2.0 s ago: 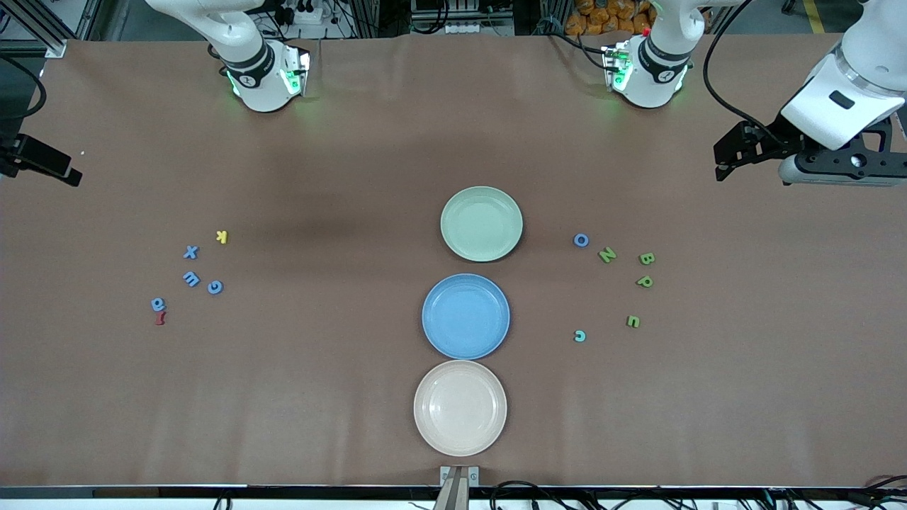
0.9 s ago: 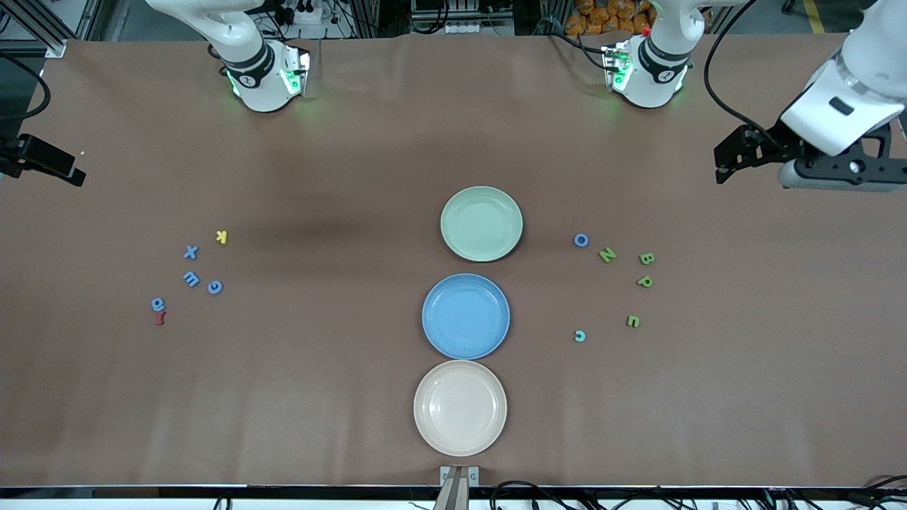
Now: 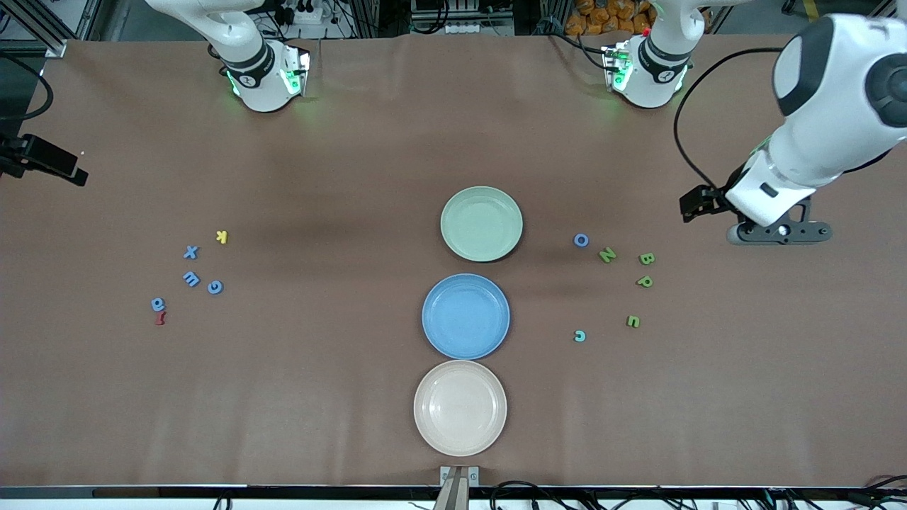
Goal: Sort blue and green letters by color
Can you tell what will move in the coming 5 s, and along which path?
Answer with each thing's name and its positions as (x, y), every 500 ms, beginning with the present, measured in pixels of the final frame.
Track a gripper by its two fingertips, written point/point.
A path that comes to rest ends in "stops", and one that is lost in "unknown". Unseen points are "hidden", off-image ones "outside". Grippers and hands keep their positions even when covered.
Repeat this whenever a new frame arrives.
robot's left gripper: (686, 219)/(736, 219) (695, 229)/(740, 223) (674, 245)/(714, 237) (653, 265)/(689, 254) (642, 277)/(676, 264) (642, 280)/(675, 267) (642, 285)/(674, 271) (642, 291)/(673, 275) (638, 292)/(668, 276) (629, 298)/(660, 282) (636, 304)/(667, 287)
robot's right gripper: (27, 172)/(84, 180) (35, 174)/(92, 180) (38, 175)/(94, 181) (48, 187)/(103, 194) stops

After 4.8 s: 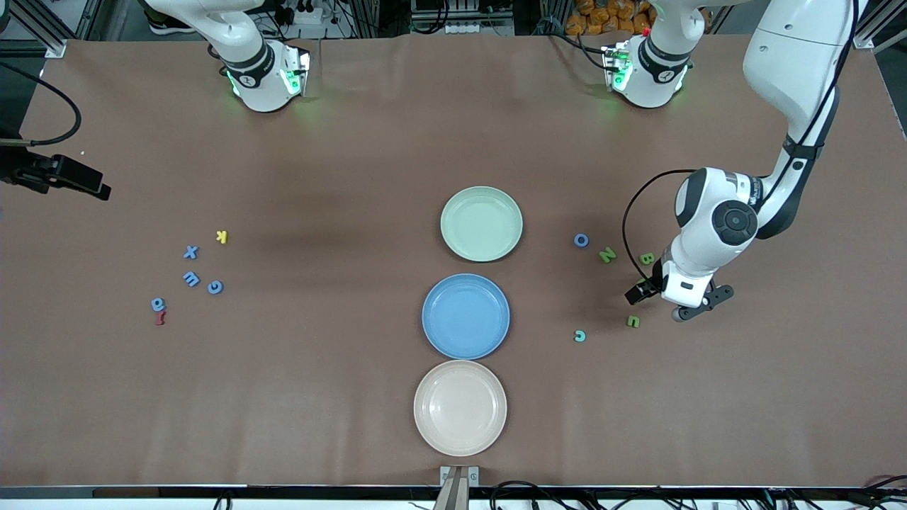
robot's left gripper: (633, 302)/(664, 286) (636, 305)/(667, 289) (643, 308)/(677, 294) (668, 308)/(710, 296) (673, 289)/(720, 279) (686, 285)/(735, 274) (668, 280)/(716, 271) (640, 283)/(682, 273) (624, 280)/(662, 270) (621, 284)/(657, 271) (619, 289)/(652, 275)

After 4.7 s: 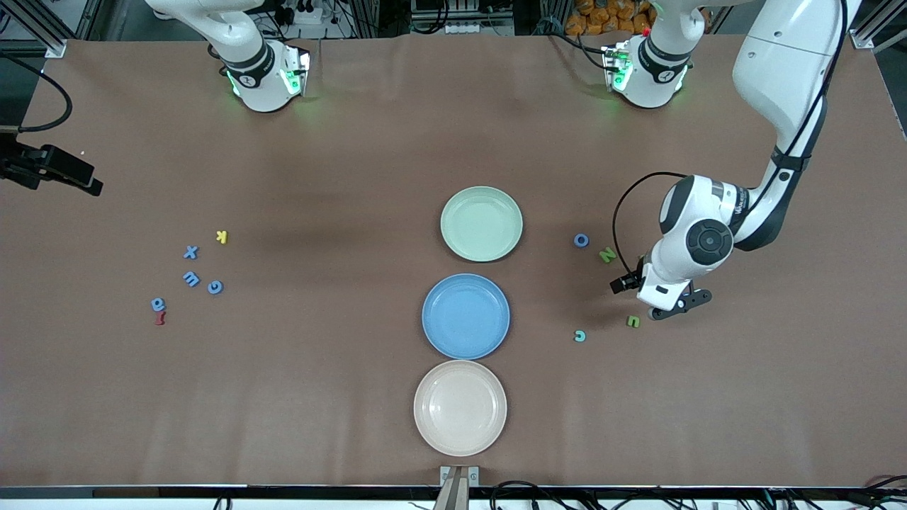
robot's left gripper: (619, 288)/(653, 275) (619, 289)/(652, 275) (619, 289)/(652, 275) (618, 289)/(651, 275) (620, 291)/(654, 277) (663, 298)/(699, 285) (654, 290)/(688, 278) (651, 290)/(685, 278) (660, 300)/(696, 287) (658, 296)/(694, 284) (650, 292)/(684, 281)
robot's right gripper: (41, 184)/(98, 190) (40, 183)/(97, 189) (39, 183)/(96, 189) (38, 183)/(95, 189) (32, 181)/(89, 187) (21, 180)/(78, 188) (12, 178)/(68, 188) stops

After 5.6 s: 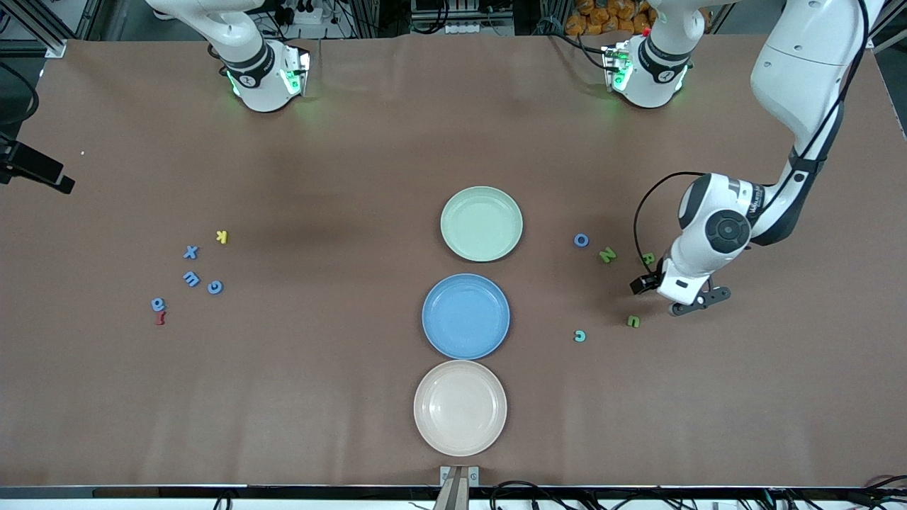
robot's left gripper: (640, 291)/(673, 279) (629, 290)/(662, 278) (630, 290)/(663, 277) (633, 290)/(651, 282) (636, 290)/(649, 284) (632, 301)/(645, 295) (581, 283)/(594, 277) (507, 241)/(520, 236) (483, 229)/(497, 224) (463, 209)/(476, 204) (471, 205)/(494, 196)
robot's right gripper: (14, 179)/(70, 188) (21, 180)/(77, 188) (18, 187)/(74, 195) (22, 199)/(79, 207) (22, 204)/(78, 212) (24, 207)/(80, 215) (21, 207)/(77, 215) (22, 209)/(77, 218) (9, 216)/(65, 225) (4, 216)/(60, 221) (82, 249)/(127, 254)

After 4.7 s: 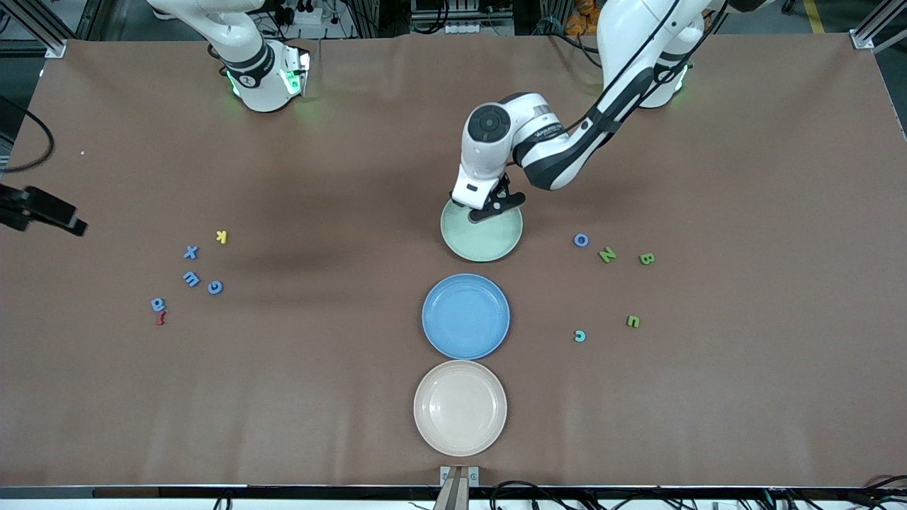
robot's left gripper: (470, 205)/(483, 200) (466, 208)/(498, 194) (527, 268)/(561, 251) (591, 300)/(625, 285) (604, 297)/(637, 285) (614, 305)/(652, 307) (617, 305)/(655, 314) (620, 307)/(657, 318) (618, 309)/(655, 320) (617, 311)/(653, 325) (618, 313)/(649, 324)
robot's right gripper: (31, 227)/(84, 231) (117, 258)/(159, 263) (134, 266)/(172, 270) (149, 271)/(184, 276) (160, 260)/(194, 265) (163, 250)/(195, 256) (172, 246)/(199, 251) (177, 246)/(199, 250) stops

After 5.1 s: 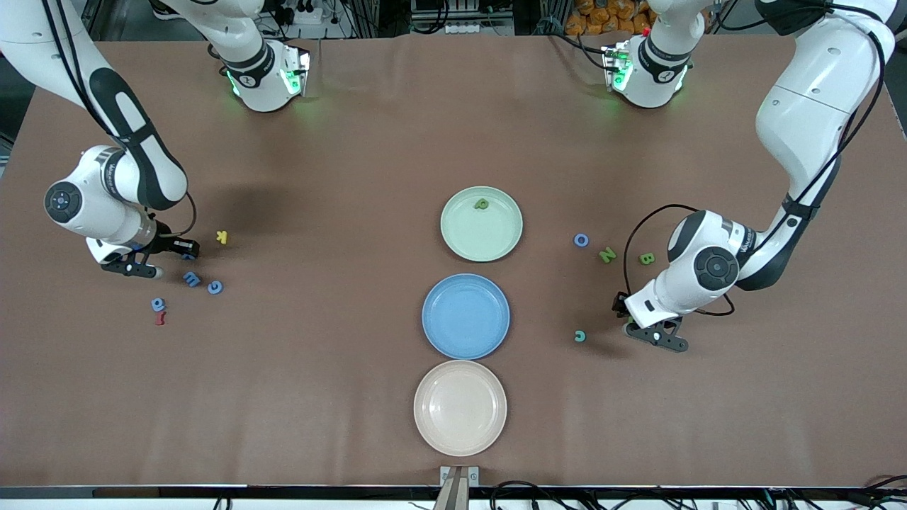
green letter U: hidden hidden (609, 316) hidden hidden hidden hidden (496, 221) stops
blue letter X: (191, 252) (190, 257) (183, 268) (209, 287) (275, 298) (352, 300) (403, 300) (447, 303) (463, 314) stops
robot's left gripper: (619, 315)/(646, 324) (624, 318)/(635, 322) (615, 318)/(625, 320) (583, 299)/(594, 300) (546, 265)/(557, 264) (513, 232)/(524, 231) (494, 215)/(509, 214) (513, 230)/(549, 224) (549, 242)/(585, 232) (583, 246)/(617, 233) (599, 260)/(629, 241)
robot's right gripper: (183, 251)/(196, 253) (184, 256)/(194, 258) (177, 265)/(187, 267) (179, 286)/(191, 287) (274, 295)/(285, 297) (344, 300)/(356, 300) (393, 302)/(405, 301) (440, 309)/(452, 307) (454, 306)/(476, 302) (418, 323)/(456, 317) (308, 345)/(347, 333)

